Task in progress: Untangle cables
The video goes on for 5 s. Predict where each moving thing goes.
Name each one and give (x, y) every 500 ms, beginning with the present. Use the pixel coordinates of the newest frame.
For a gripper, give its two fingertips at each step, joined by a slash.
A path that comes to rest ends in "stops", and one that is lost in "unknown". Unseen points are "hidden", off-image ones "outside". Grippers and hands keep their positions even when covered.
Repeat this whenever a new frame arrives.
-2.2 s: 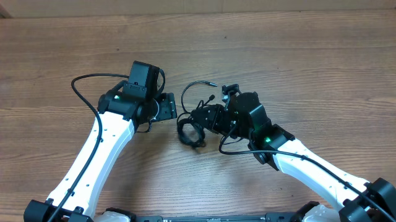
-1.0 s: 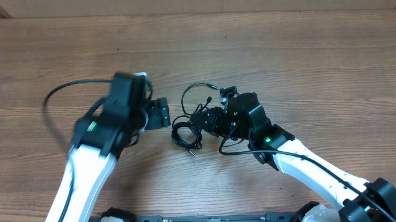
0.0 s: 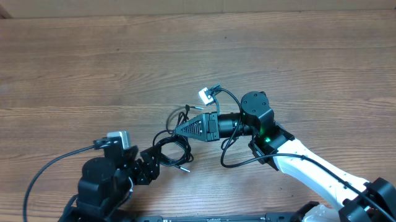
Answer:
tangled black cable bundle: (175, 144) (175, 149) (176, 152) (175, 151) (174, 151) (173, 148) (170, 143) (166, 135) (165, 129) (171, 129) (171, 129)
robot's left gripper: (139, 148)/(159, 146) (152, 150)/(165, 150) (154, 150)/(165, 149) (155, 153)/(170, 152) (162, 160)/(169, 159) (163, 156)/(164, 156) (160, 151)/(161, 151) (147, 140)/(148, 140) (149, 138)/(150, 138) (155, 135)/(156, 135) (153, 135)/(154, 135)
robot's right gripper: (178, 130)/(178, 130) (178, 132)/(178, 132) (178, 133)/(178, 133) (178, 135)/(178, 135) (178, 133)/(178, 133) (181, 128)/(181, 128) (190, 128)/(191, 130) (184, 119)/(198, 136) (184, 116)/(197, 136) (187, 110)/(195, 130) (189, 113)/(194, 125)

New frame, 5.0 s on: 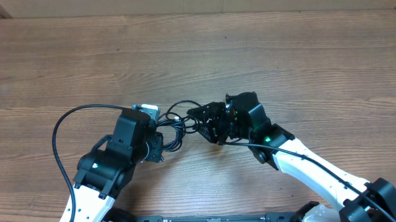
tangled black cable bundle: (171, 129) (171, 129) (173, 127) (171, 122) (168, 116) (170, 111) (177, 109) (185, 110) (194, 111) (199, 111) (194, 117)
robot's left gripper: (153, 135)/(154, 135) (153, 133)/(155, 133) (153, 133)/(154, 133) (147, 131)/(148, 131) (151, 124)/(152, 124) (151, 120)/(152, 119) (162, 118)/(163, 117) (176, 121)/(177, 121) (187, 125)/(188, 125) (197, 122)/(197, 122) (185, 120)/(186, 120)
robot's right gripper: (189, 113)/(194, 125) (188, 117)/(192, 127) (190, 122)/(190, 122) (189, 122)/(189, 122) (185, 126)/(185, 126) (180, 123)/(180, 123) (181, 122)/(181, 122) (183, 120)/(183, 120) (189, 118)/(189, 118) (192, 116)/(192, 116) (189, 114)/(197, 122)

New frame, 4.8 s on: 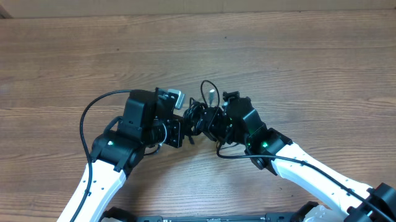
tangled black cable bundle: (198, 115) (188, 120) (181, 125) (179, 131) (152, 107) (157, 117) (162, 129) (167, 143) stops
robot's left gripper: (190, 122)/(191, 123) (179, 124)/(179, 124) (172, 132)/(173, 132) (173, 142)/(173, 142) (142, 111)/(143, 111) (149, 124)/(150, 121) (150, 133)/(151, 129) (140, 147)/(149, 118) (147, 166)/(155, 146) (155, 181)/(162, 163) (155, 174)/(157, 166)
robot's right gripper: (191, 116)/(195, 121) (192, 116)/(207, 130) (213, 119)/(230, 140) (216, 128)/(234, 149) (216, 130)/(234, 150) (203, 139)/(222, 156) (198, 143)/(217, 160) (198, 143)/(217, 160) (201, 144)/(220, 160) stops

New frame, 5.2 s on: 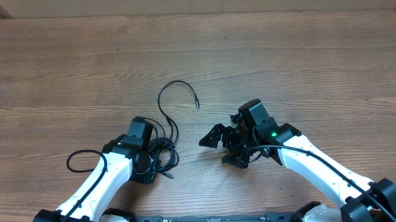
tangled black cable bundle: (164, 144) (167, 143) (168, 143) (168, 143) (168, 143) (168, 143) (168, 143) (168, 136) (175, 134) (181, 130) (187, 125)
robot's left gripper: (155, 170)/(156, 169) (170, 177)/(177, 152) (153, 141)/(169, 120) (146, 164)/(155, 136) (117, 139)/(144, 128) (133, 130)/(158, 143) (142, 149)/(162, 160) (155, 145)/(155, 145) (165, 146)/(165, 146) (171, 141)/(171, 141) (176, 136)/(176, 136)
robot's right gripper: (202, 144)/(222, 159) (202, 144)/(223, 158) (203, 144)/(223, 158) (204, 145)/(225, 159) (205, 144)/(227, 159) (207, 143)/(228, 158) (207, 143)/(229, 157) (207, 143)/(229, 157) (205, 143)/(225, 155) (197, 141)/(210, 146) (195, 138)/(204, 142)

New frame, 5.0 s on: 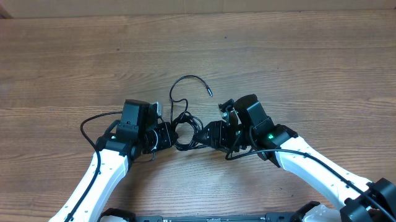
tangled black cable bundle: (187, 125) (189, 125) (187, 121) (193, 124) (199, 125) (205, 126) (209, 127) (209, 128) (209, 129) (207, 129) (205, 128)
robot's left gripper: (176, 136)/(176, 136) (178, 135)/(179, 135) (178, 133)/(178, 132) (184, 134)/(185, 134) (195, 143)/(196, 143) (188, 131)/(189, 131) (168, 128)/(174, 123) (169, 132)/(177, 128) (182, 131)/(199, 137) (189, 134)/(198, 137) (194, 136)/(194, 136)
robot's right gripper: (195, 138)/(204, 142) (195, 142)/(195, 142) (187, 141)/(187, 141) (193, 140)/(193, 140) (207, 131)/(208, 131) (214, 136)/(215, 136) (219, 137)/(223, 139) (213, 133)/(232, 140) (224, 134)/(247, 149) (234, 130)/(255, 148) (225, 138)/(238, 144)

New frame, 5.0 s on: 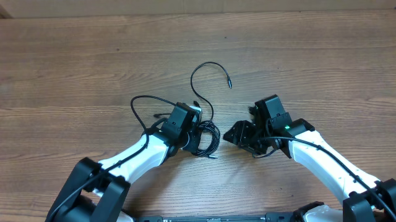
tangled black cable bundle: (205, 128) (203, 133) (205, 132) (205, 136) (205, 137) (207, 142) (209, 148) (213, 153) (217, 156) (219, 157) (220, 159)
robot's left gripper: (194, 136)/(194, 136) (190, 140)/(190, 140) (195, 139)/(196, 139) (194, 139)/(194, 139) (194, 141)/(194, 141) (198, 146)/(198, 146) (199, 151)/(199, 151) (207, 158)/(207, 158) (210, 159)/(212, 161) (213, 159)/(218, 164) (197, 148)/(220, 159)
robot's right gripper: (225, 138)/(238, 144) (206, 141)/(212, 141) (206, 139)/(216, 139) (210, 138)/(224, 138) (210, 137)/(225, 141) (210, 125)/(221, 134) (208, 118)/(216, 126) (205, 116)/(213, 123) (207, 118)/(210, 121) (206, 116)/(212, 123) (255, 107)/(268, 131)

